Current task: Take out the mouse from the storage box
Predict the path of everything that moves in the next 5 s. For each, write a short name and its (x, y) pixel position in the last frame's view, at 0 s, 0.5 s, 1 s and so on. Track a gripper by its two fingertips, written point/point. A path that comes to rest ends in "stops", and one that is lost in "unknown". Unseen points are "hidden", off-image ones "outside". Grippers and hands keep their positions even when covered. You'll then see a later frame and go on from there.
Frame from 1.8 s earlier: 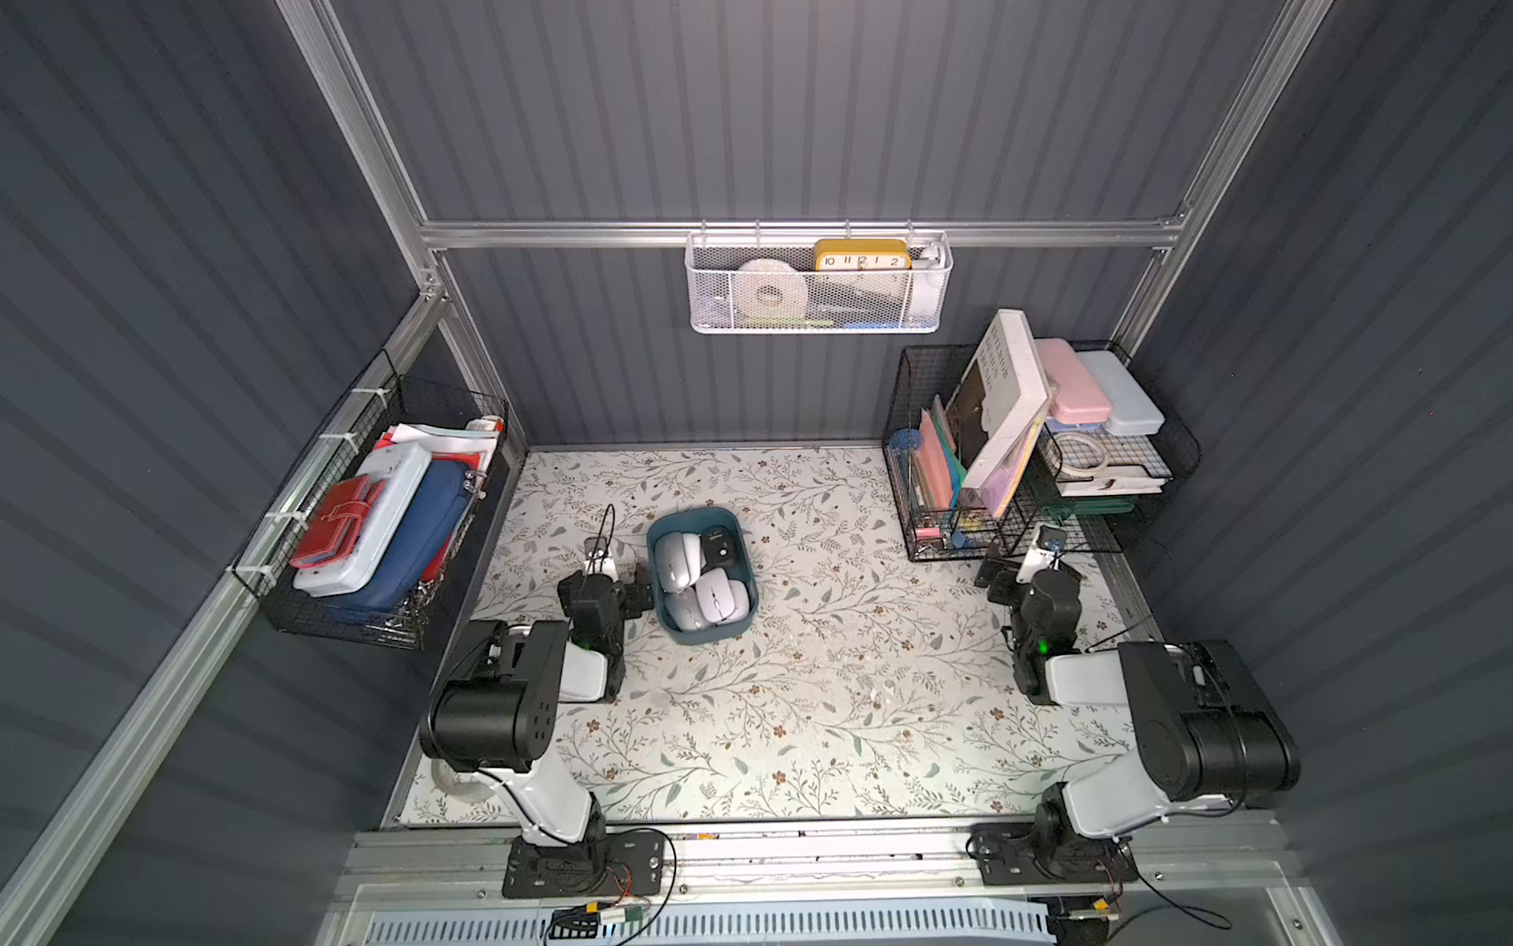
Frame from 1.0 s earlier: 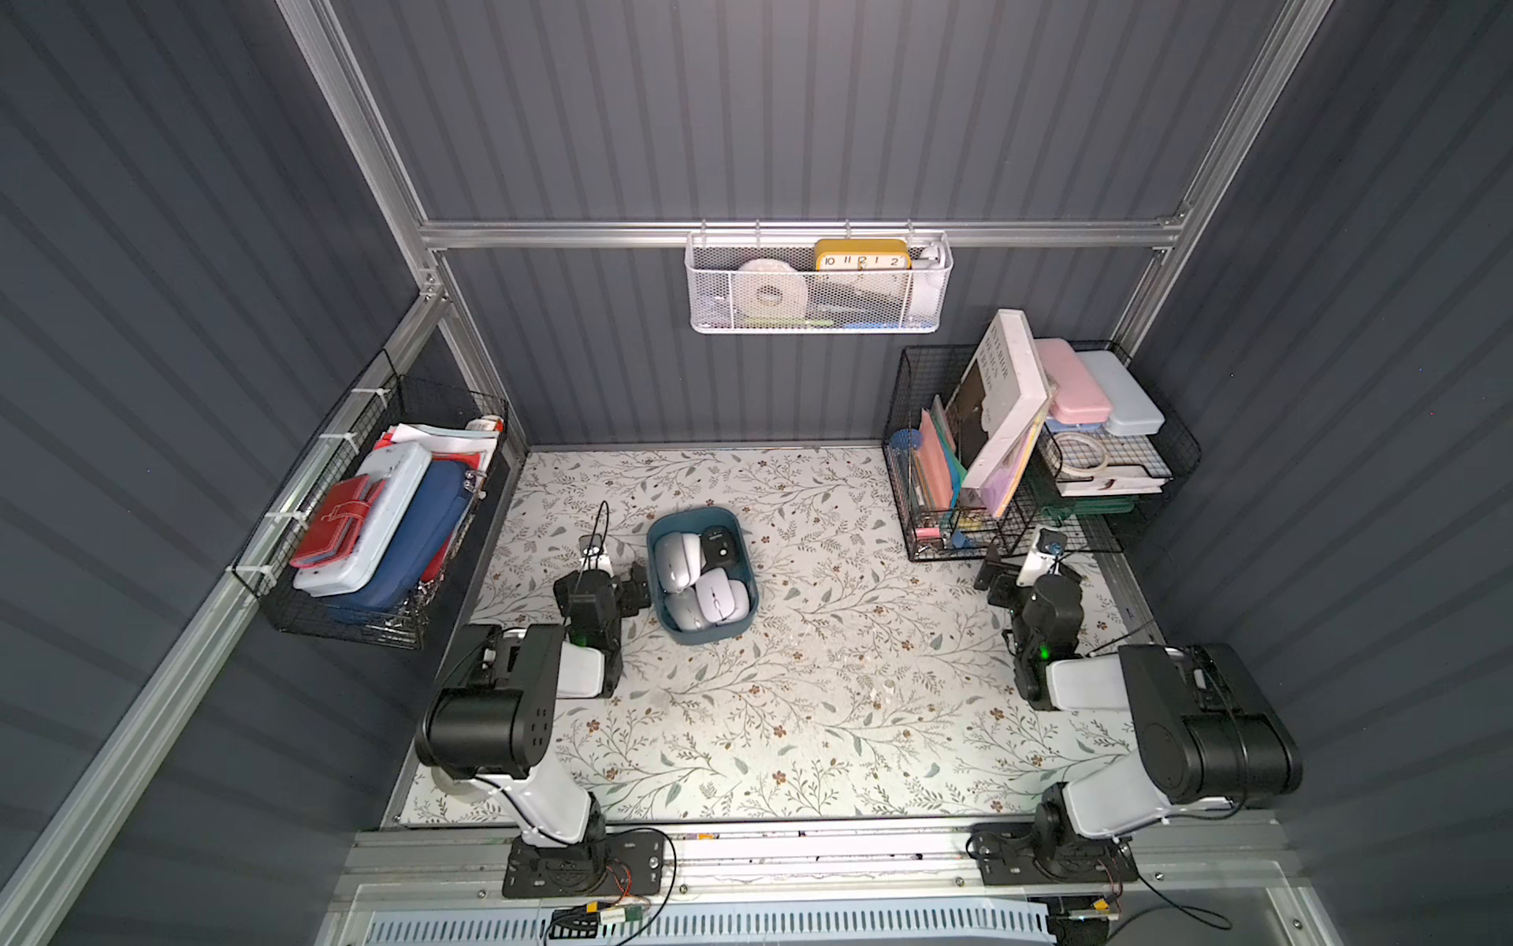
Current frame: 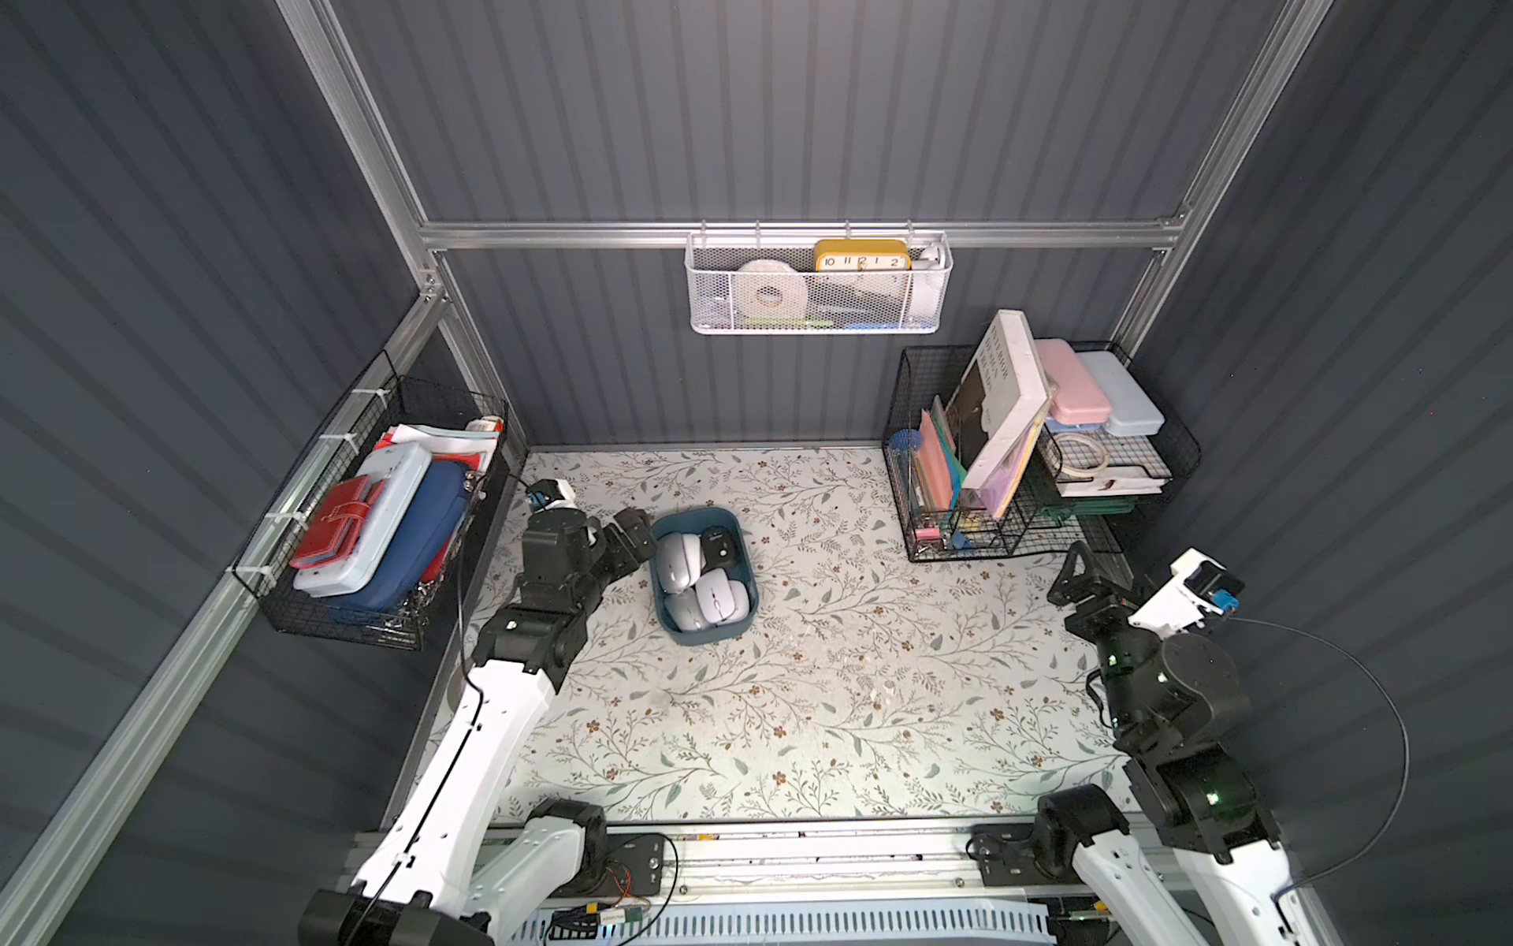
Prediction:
teal storage box: (702, 572) (702, 572) (702, 572) (702, 572) (702, 572) (709, 568) (756, 577) stops
flat white mouse: (714, 594) (714, 594) (714, 594) (714, 594) (714, 594) (721, 589) (766, 601) stops
silver mouse: (671, 563) (671, 563) (671, 563) (671, 563) (671, 563) (683, 558) (733, 561) (735, 563) hidden hidden hidden
white mouse: (688, 556) (688, 556) (688, 556) (688, 556) (688, 556) (695, 553) (745, 558) (749, 558) hidden hidden hidden
grey mouse: (686, 608) (686, 608) (686, 608) (686, 608) (686, 608) (695, 603) (740, 610) stops
small white mouse: (730, 601) (730, 601) (730, 601) (730, 601) (730, 601) (738, 596) (783, 608) stops
robot's left gripper: (589, 544)/(642, 516) (611, 556)/(663, 529) (616, 606)/(667, 577) (639, 618)/(668, 602) (651, 611)/(661, 607) (668, 607)/(671, 606) (711, 609)/(714, 608) (699, 608)/(732, 601) (615, 591)/(676, 570) (600, 599)/(662, 575) (597, 599)/(659, 575)
robot's right gripper: (1073, 542)/(1135, 573) (978, 547)/(1039, 567) (820, 541)/(883, 538) (751, 561)/(811, 549) (751, 569)/(812, 557) (755, 574)/(816, 562) (767, 578)/(828, 567) (773, 587)/(834, 577) (750, 583)/(808, 573) (748, 592)/(800, 582) (751, 599)/(798, 586)

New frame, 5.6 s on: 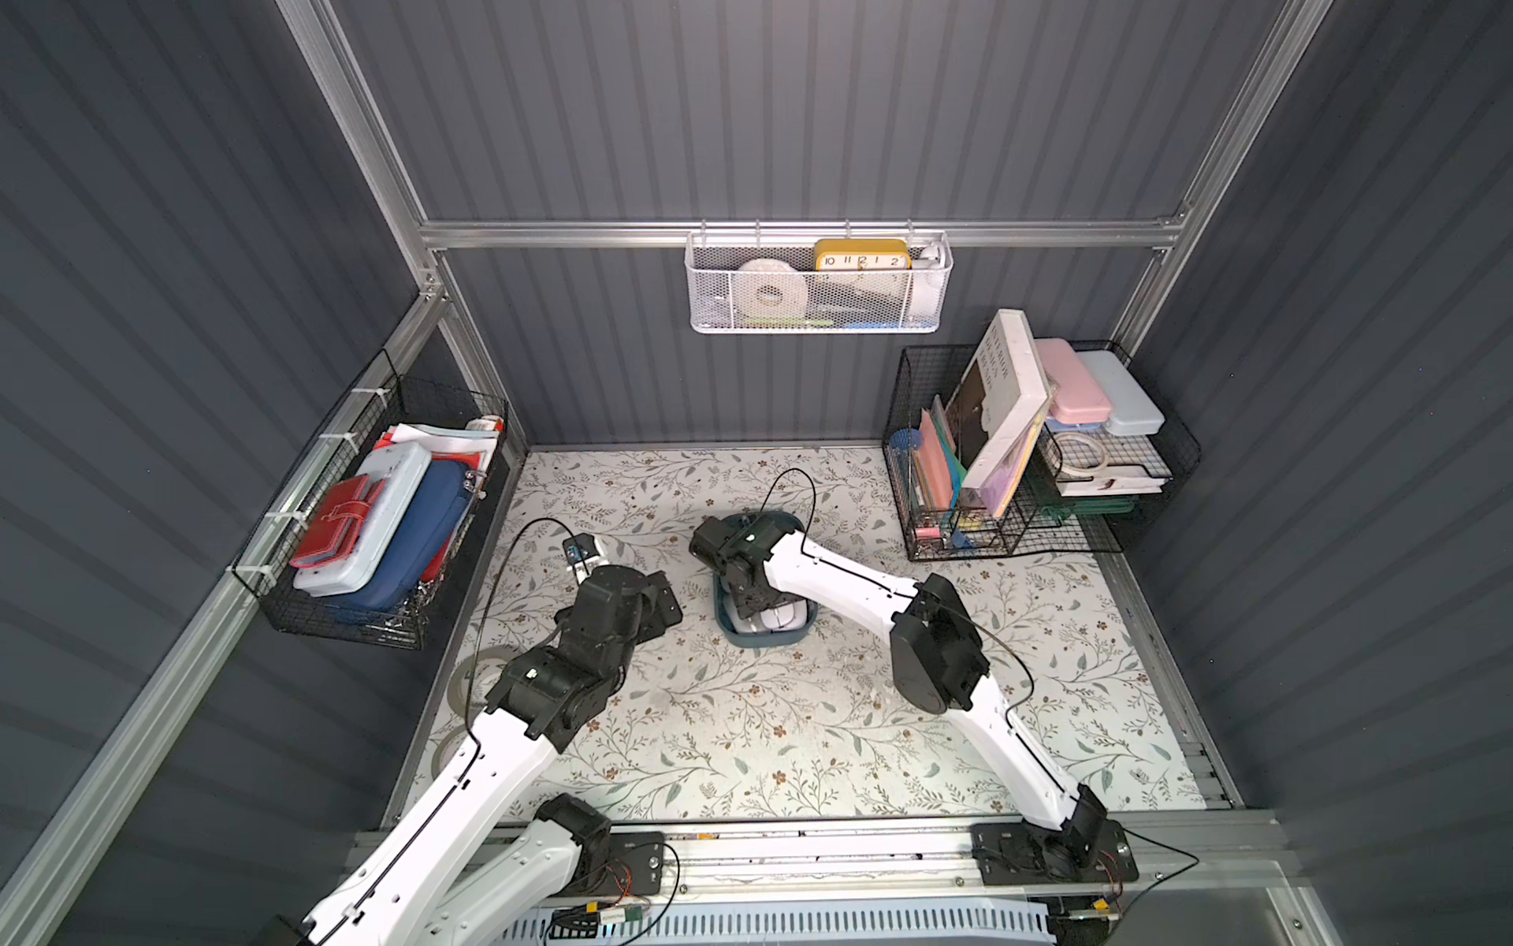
flat white mouse: (773, 603) (775, 603) (775, 603) (794, 574) (846, 549) (856, 553) stops
robot's right gripper: (756, 602)/(797, 589) (759, 608)/(798, 594) (761, 609)/(795, 597) (762, 580)/(797, 569) (827, 549)/(864, 544) (837, 555)/(871, 552) (843, 561)/(877, 560) (839, 564)/(878, 563) (838, 560)/(885, 559) (831, 542)/(881, 540) (759, 528)/(811, 521)

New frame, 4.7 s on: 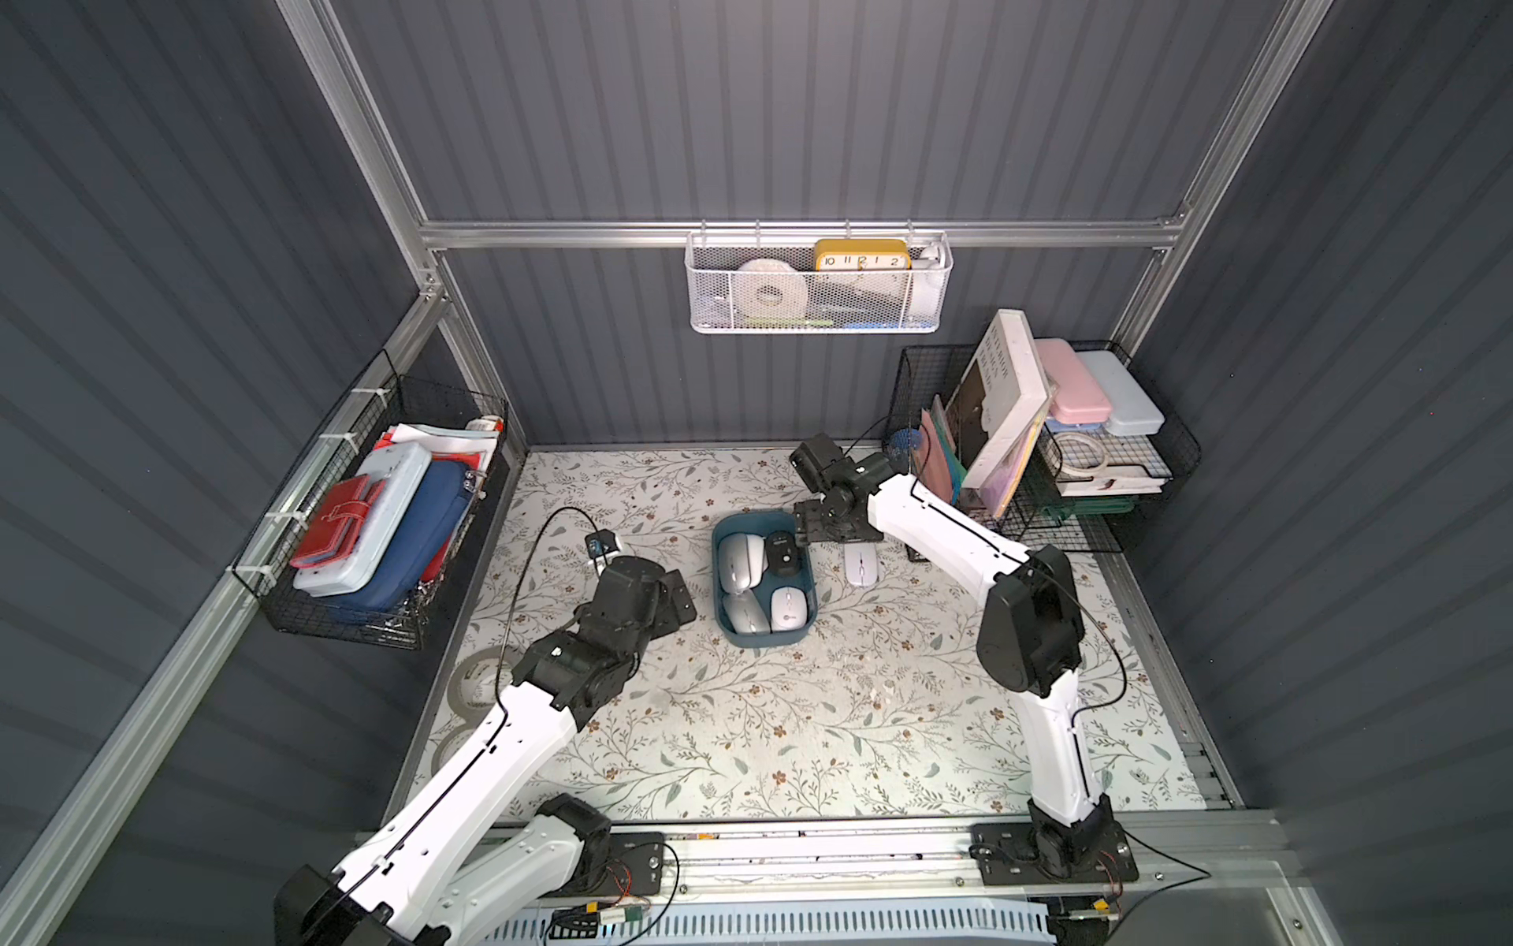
robot's right gripper: (806, 534)/(857, 531) (737, 538)/(788, 529) (728, 559)/(777, 547) (723, 567)/(771, 552) (734, 563)/(781, 549) (750, 560)/(797, 549) (755, 559)/(802, 548) (732, 561)/(771, 552) (723, 561)/(755, 556) (727, 565)/(752, 562) (728, 569)/(750, 567)

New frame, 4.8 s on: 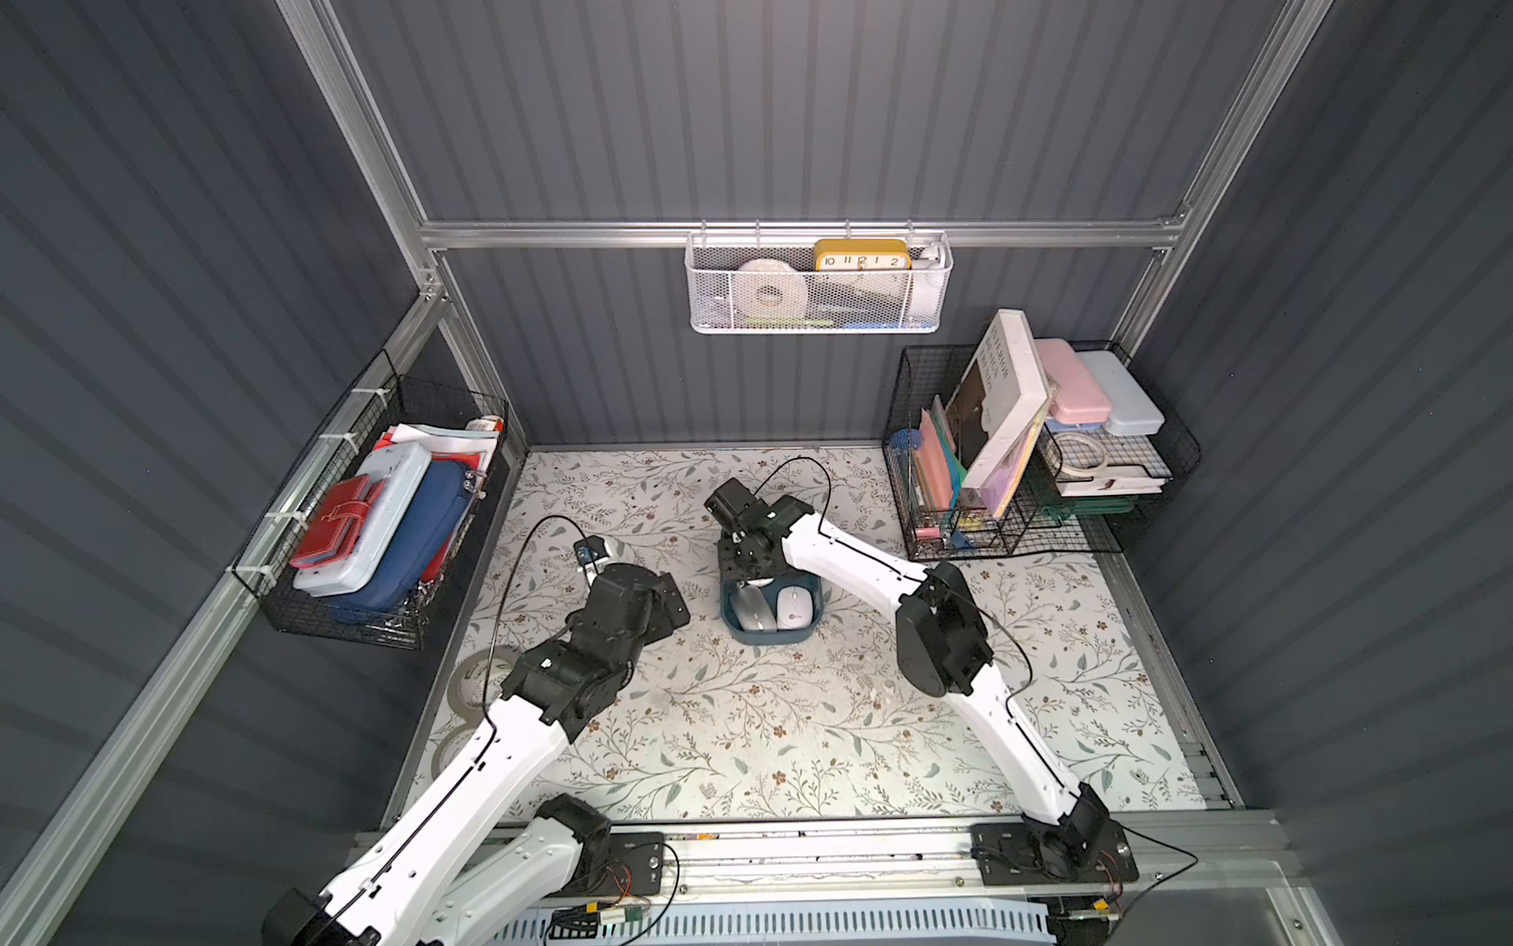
silver mouse: (740, 563) (740, 563) (740, 563) (740, 559) (752, 551) (787, 563) (837, 591) (863, 617) stops
robot's right gripper: (727, 571)/(750, 568) (729, 560)/(747, 559) (726, 566)/(744, 565) (729, 566)/(743, 566) (741, 558)/(755, 558) (769, 568)/(784, 569) (823, 606)/(838, 609) (853, 634)/(867, 638) stops

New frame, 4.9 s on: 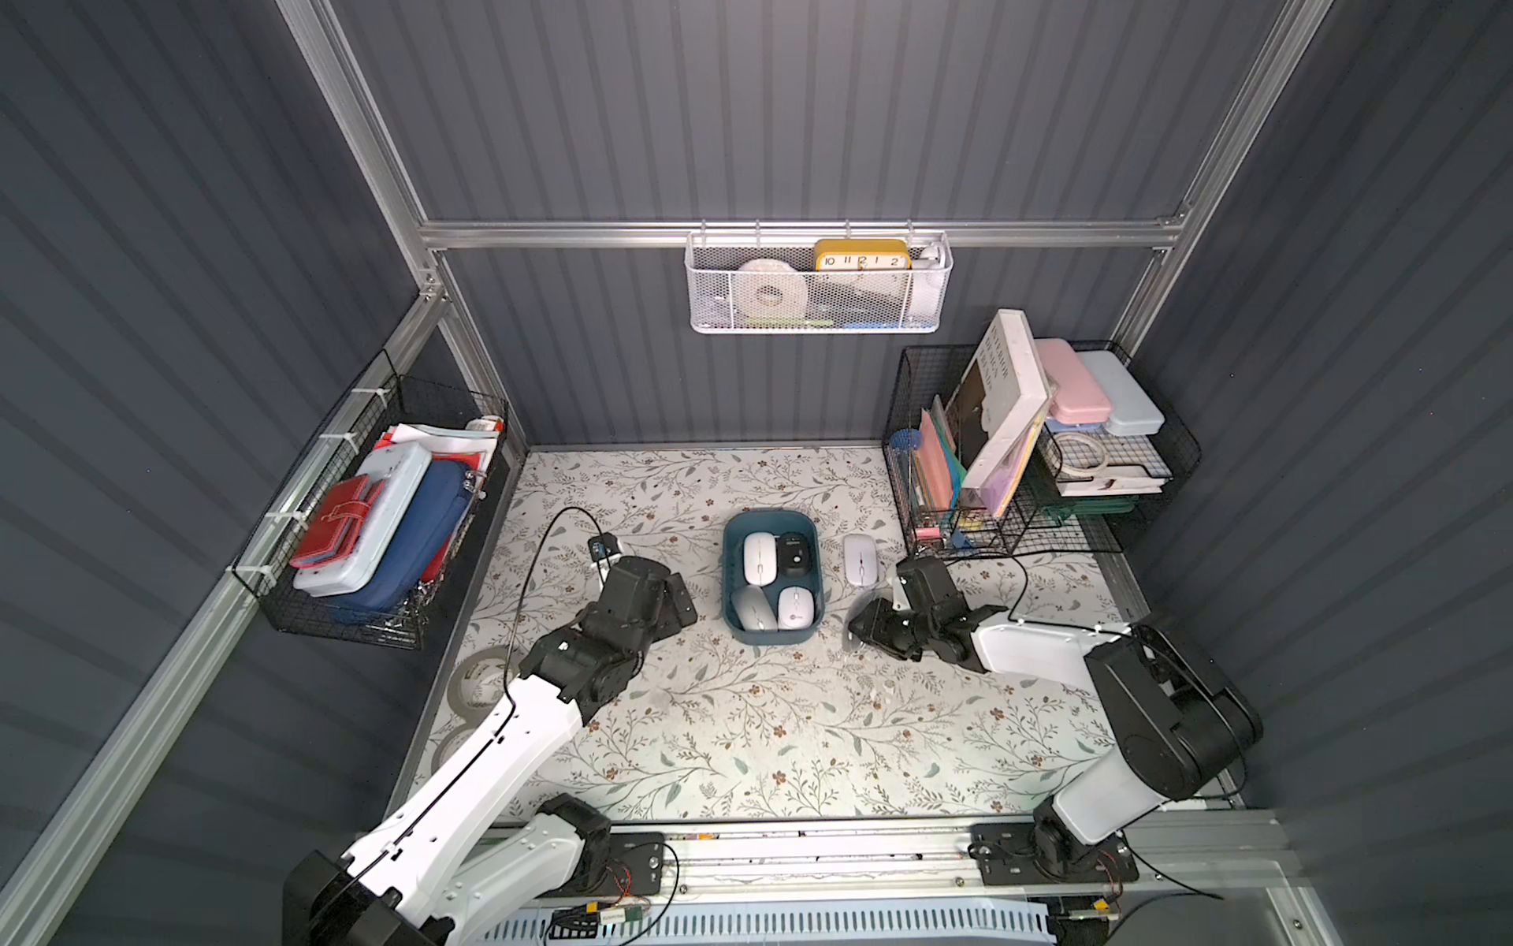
white mouse: (759, 558) (759, 558) (759, 558) (759, 558) (759, 558) (759, 558) (759, 558) (759, 558) (752, 549) (741, 533) (710, 536)
robot's left gripper: (616, 610)/(676, 587) (616, 610)/(676, 587) (621, 606)/(681, 585) (687, 569)/(743, 557) (740, 554)/(784, 551) (744, 559)/(780, 560) (746, 560)/(781, 561) (742, 562)/(779, 564) (746, 561)/(776, 563) (738, 527)/(770, 528) (675, 540)/(707, 536)
robot's right gripper: (850, 628)/(866, 636) (856, 633)/(874, 642) (853, 625)/(881, 633) (840, 612)/(877, 609) (856, 618)/(895, 615) (852, 621)/(891, 618) stops

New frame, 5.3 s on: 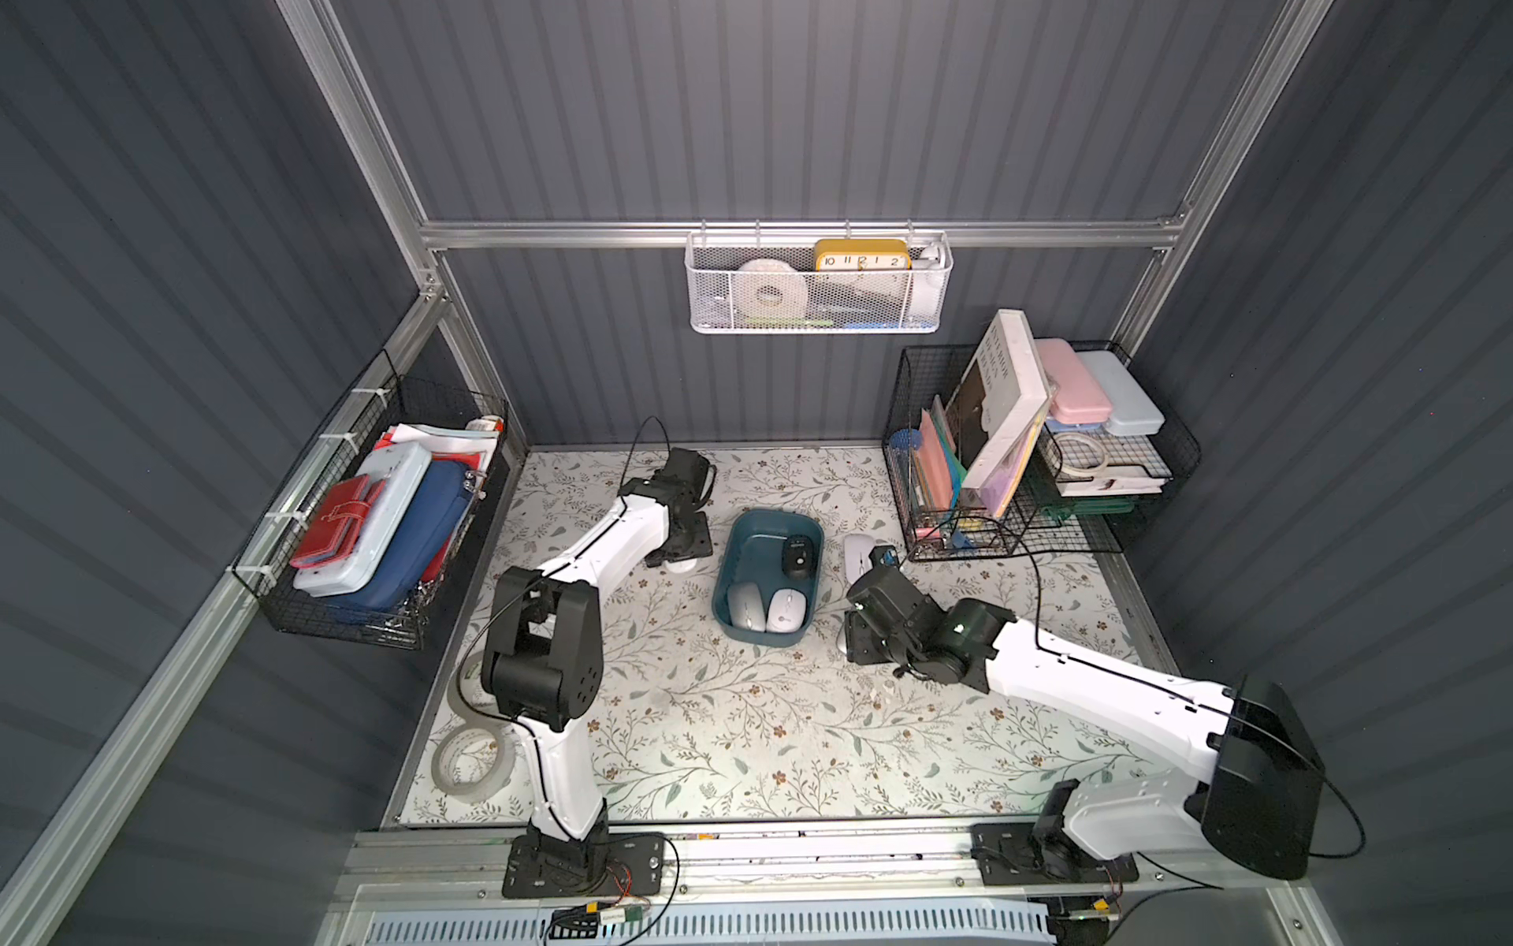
grey mouse: (747, 605) (747, 605) (747, 605) (747, 605) (746, 606) (744, 611) (756, 615) (754, 614) (756, 607) (775, 620) (809, 662)
robot's left gripper: (665, 554)/(697, 548) (661, 586)/(691, 580) (653, 589)/(696, 577) (614, 592)/(669, 567) (591, 582)/(648, 553) stops
robot's right gripper: (846, 629)/(886, 626) (839, 630)/(879, 626) (812, 614)/(851, 610) (748, 600)/(786, 592) (729, 610)/(765, 600) (724, 608)/(760, 596) (737, 614)/(768, 607) (738, 599)/(755, 596) (742, 604)/(757, 602) (764, 599)/(779, 598) (797, 659)/(811, 659)

